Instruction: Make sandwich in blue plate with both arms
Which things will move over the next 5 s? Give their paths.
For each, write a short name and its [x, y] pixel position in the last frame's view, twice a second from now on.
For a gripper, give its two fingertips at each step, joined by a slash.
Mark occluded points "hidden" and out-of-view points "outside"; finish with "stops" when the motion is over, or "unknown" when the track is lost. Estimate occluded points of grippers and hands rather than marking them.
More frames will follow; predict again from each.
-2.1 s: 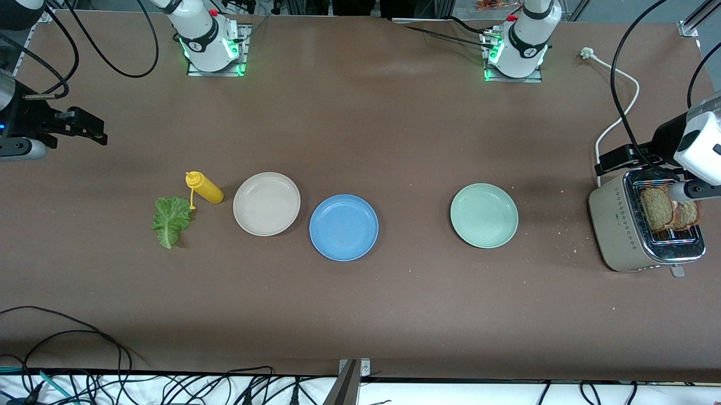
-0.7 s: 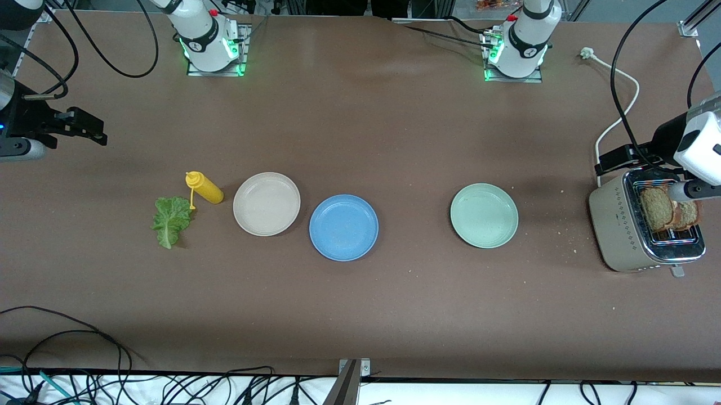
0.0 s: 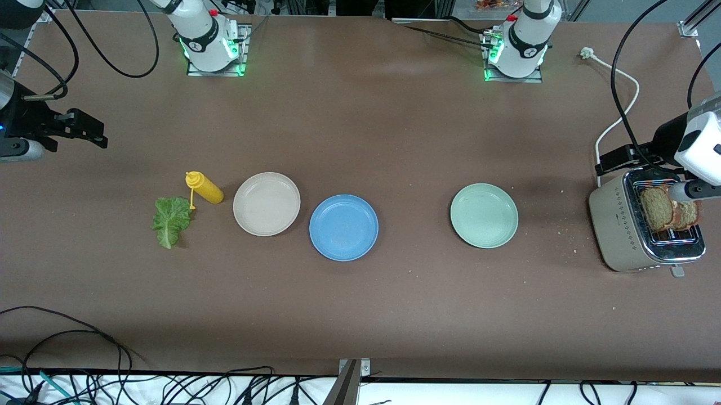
bread slice: [659, 209] [659, 209] [659, 209] [659, 209] [659, 209] [659, 209] [656, 207] [592, 207] [513, 208] [434, 208] [373, 221]
robot's left gripper: [598, 170]/[640, 166] [645, 173]/[686, 167] [674, 202]/[712, 196] [664, 218]/[702, 212] [655, 218]/[690, 213] [647, 209]/[668, 206] [657, 205]/[662, 205] [683, 169]/[688, 169] [572, 158]/[576, 157] [444, 194]/[447, 192] [366, 214]/[369, 213]

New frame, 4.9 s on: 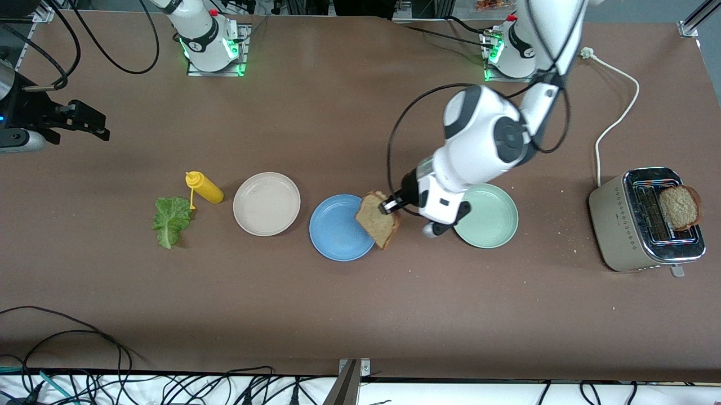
bread slice: [377, 219] [358, 227] [339, 233] [333, 234] [330, 234] [329, 234] [326, 229] [325, 228] [332, 228] stops
robot's left gripper: [380, 209]/[382, 207] [352, 222]/[354, 221] [339, 221]/[342, 219] [331, 222]/[334, 220] [331, 223]/[333, 222] [330, 224]/[332, 223] [323, 217]/[326, 216] [325, 217]/[328, 215] [325, 222]/[343, 211] [354, 230]/[376, 212] [426, 233]/[452, 213]

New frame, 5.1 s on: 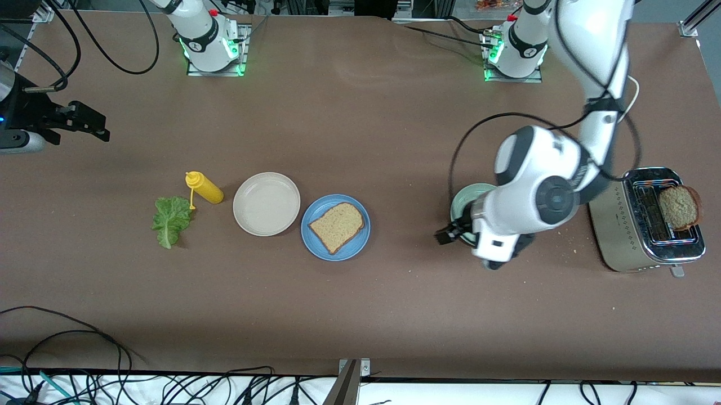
robot's left gripper: [439, 233]/[466, 214] [545, 218]/[579, 202] [600, 199]/[642, 192] [595, 199]/[637, 192] [595, 194]/[637, 188] stops
robot's right gripper: [60, 140]/[106, 137] [61, 140]/[106, 137] [61, 140]/[106, 138] [60, 144]/[104, 142] [56, 146]/[100, 145] [64, 153]/[106, 152] [77, 172]/[116, 172] [93, 194]/[128, 193] [114, 211]/[146, 209] [133, 221]/[163, 220] [148, 222]/[165, 222]

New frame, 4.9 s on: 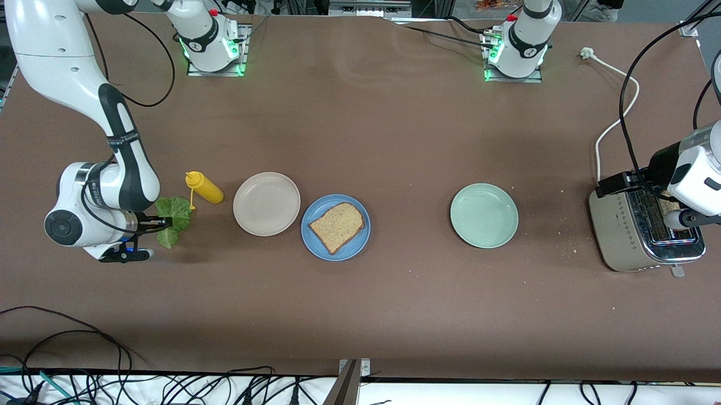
green lettuce leaf: [171, 220] [166, 220] [147, 216] [119, 191] [149, 175] [224, 175] [285, 188] [324, 201] [333, 210] stops
robot's right gripper: [144, 222]/[167, 221] [156, 222]/[159, 222] [141, 220]/[142, 220] [104, 191]/[105, 191] [117, 172]/[119, 172] [217, 171]/[218, 171] [286, 188]/[287, 189] [319, 200]/[319, 200] [327, 209]/[327, 210] [325, 212]/[331, 216] [319, 208]/[340, 221]

